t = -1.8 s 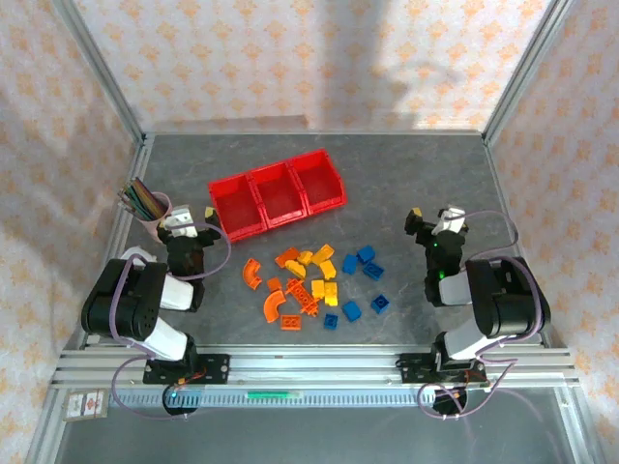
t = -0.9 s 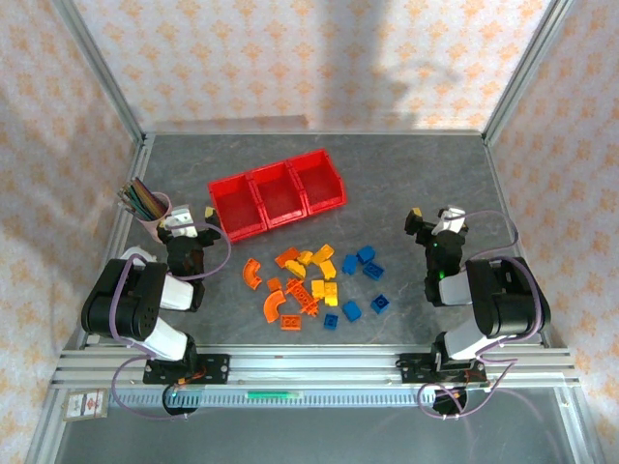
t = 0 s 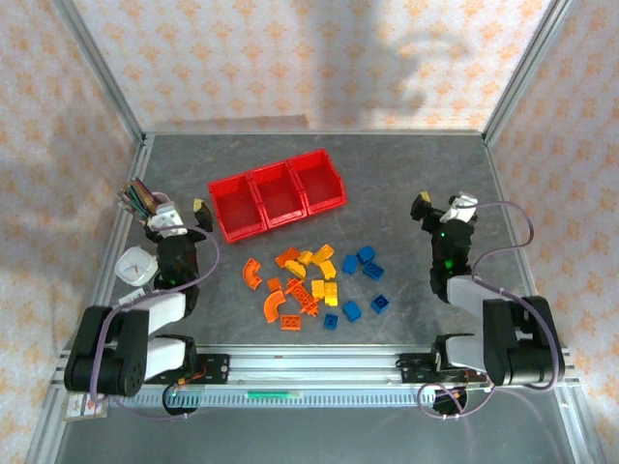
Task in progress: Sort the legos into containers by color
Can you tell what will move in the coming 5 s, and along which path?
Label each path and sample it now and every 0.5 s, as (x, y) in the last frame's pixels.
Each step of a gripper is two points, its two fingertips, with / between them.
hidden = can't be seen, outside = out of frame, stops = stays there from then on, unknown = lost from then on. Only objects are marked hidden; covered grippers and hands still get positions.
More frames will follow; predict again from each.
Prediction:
orange curved brick: (251, 274) (251, 274) (251, 274) (251, 274) (251, 274) (251, 274) (254, 273) (253, 249) hidden (237, 205) hidden
robot's left gripper: (160, 213)/(194, 201) (167, 212)/(193, 194) (195, 237)/(220, 220) (228, 260)/(258, 251) (233, 267)/(260, 263) (241, 271)/(261, 269) (248, 269)/(259, 268) (245, 252)/(255, 251) (228, 197)/(238, 195) (222, 190)/(238, 188) (233, 222)/(254, 220)
robot's right gripper: (427, 195)/(459, 205) (419, 195)/(445, 213) (384, 212)/(411, 225) (335, 248)/(365, 251) (314, 261)/(346, 260) (315, 262)/(346, 261) (312, 259)/(344, 258) (305, 247)/(337, 247) (309, 226)/(340, 228) (308, 224)/(340, 224) (315, 244)/(347, 243)

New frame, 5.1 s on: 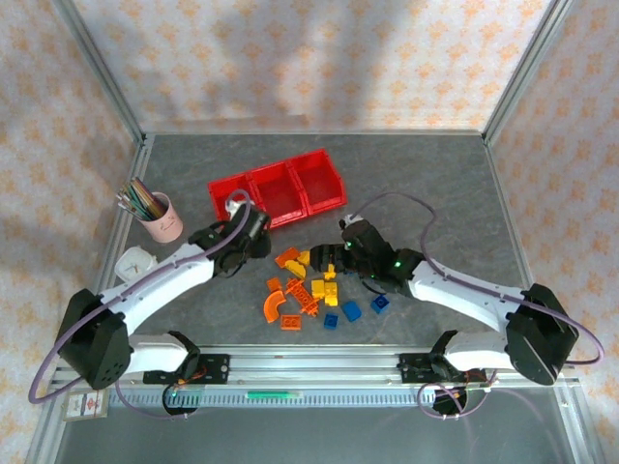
orange curved brick: (273, 305) (273, 305) (273, 305) hidden hidden hidden hidden (227, 208) hidden (227, 208) (227, 208)
robot's left gripper: (240, 240)/(261, 238) (255, 291)/(281, 292) (255, 304)/(282, 305) (251, 308)/(270, 308) (251, 308)/(262, 307) (229, 244)/(240, 241) (222, 202)/(234, 199) (217, 196)/(238, 191) (234, 234)/(258, 230) (248, 280)/(275, 276) (252, 283)/(276, 277)
robot's right gripper: (315, 254)/(347, 252) (315, 280)/(346, 277) (314, 279)/(345, 277) (315, 278)/(345, 276) (314, 278)/(345, 276) (301, 253)/(332, 253) (309, 237)/(341, 240) (309, 236)/(340, 237) (313, 258)/(344, 257) (313, 281)/(343, 276) (314, 278)/(344, 274)

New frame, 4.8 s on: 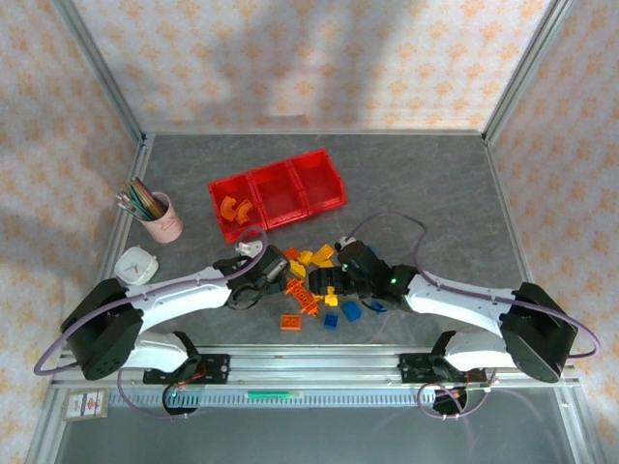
robot's left gripper: (251, 282)/(277, 277) (257, 284)/(279, 279) (259, 284)/(275, 281) (255, 289)/(268, 286) (254, 284)/(265, 281) (235, 226)/(246, 222) (224, 202)/(239, 198) (236, 211)/(256, 207) (269, 267)/(292, 264) (285, 294)/(310, 287) (288, 301)/(310, 293)
robot's right gripper: (314, 279)/(344, 275) (314, 278)/(344, 274) (314, 277)/(344, 274) (314, 277)/(344, 273) (312, 274)/(343, 271) (304, 250)/(335, 249) (307, 240)/(338, 240) (311, 243)/(342, 242) (325, 265)/(355, 264) (330, 269)/(360, 269) (339, 267)/(368, 270)

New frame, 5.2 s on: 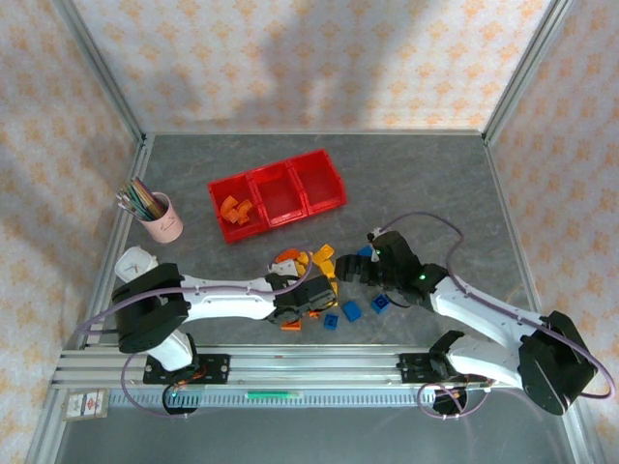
long orange chassis piece: (304, 299) (305, 301) (293, 285) (280, 270) (252, 233) (240, 210) hidden (243, 208) stops
robot's left gripper: (289, 301)/(310, 293) (291, 298)/(308, 291) (293, 296)/(304, 292) (294, 276)/(303, 271) (227, 217)/(236, 212) (221, 193)/(235, 189) (223, 190)/(241, 185) (248, 254)/(270, 250) (269, 310)/(297, 308) (275, 319)/(302, 317) (282, 319)/(299, 318)
robot's right gripper: (339, 266)/(368, 269) (339, 267)/(368, 269) (339, 267)/(368, 269) (334, 258)/(362, 259) (310, 249)/(338, 249) (307, 241)/(337, 241) (304, 240)/(333, 240) (319, 266)/(347, 264) (331, 283)/(358, 282) stops

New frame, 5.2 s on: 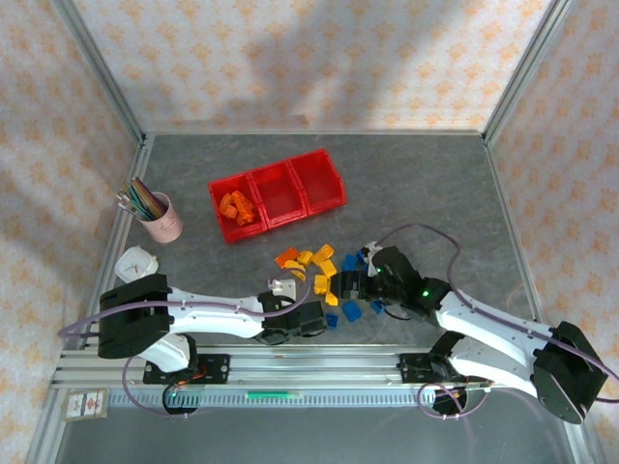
robot's left gripper: (282, 319)/(299, 318) (265, 272)/(281, 268) (227, 212)/(241, 207) (224, 190)/(244, 183) (230, 197)/(255, 188) (253, 250)/(280, 244) (271, 244)/(300, 241) (269, 252)/(296, 243) (272, 258)/(296, 246) stops
robot's right gripper: (332, 282)/(359, 282) (318, 260)/(345, 260) (303, 240)/(332, 241) (307, 233)/(336, 236) (313, 233)/(342, 235) (325, 247)/(354, 249) (328, 248)/(358, 251) (330, 247)/(359, 249) (341, 250)/(369, 254) stops

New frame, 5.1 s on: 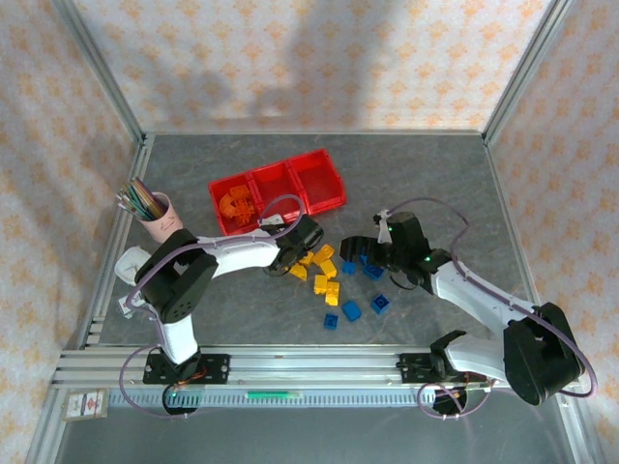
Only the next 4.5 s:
orange sloped brick: hidden hidden hidden (288, 256) (283, 257) (279, 259) hidden hidden hidden (238, 204)
robot's left gripper: (275, 256)/(293, 248) (272, 252)/(294, 243) (276, 246)/(301, 245) (279, 246)/(304, 248) (272, 251)/(291, 252) (274, 251)/(285, 252) (248, 223)/(260, 222) (222, 190)/(234, 186) (214, 189)/(237, 181) (213, 239)/(244, 228)
robot's right gripper: (343, 248)/(370, 251) (340, 246)/(367, 249) (341, 246)/(367, 249) (341, 246)/(368, 250) (339, 246)/(365, 251) (336, 245)/(363, 250) (321, 244)/(349, 246) (305, 239)/(334, 239) (299, 244)/(330, 238) (285, 268)/(305, 257)

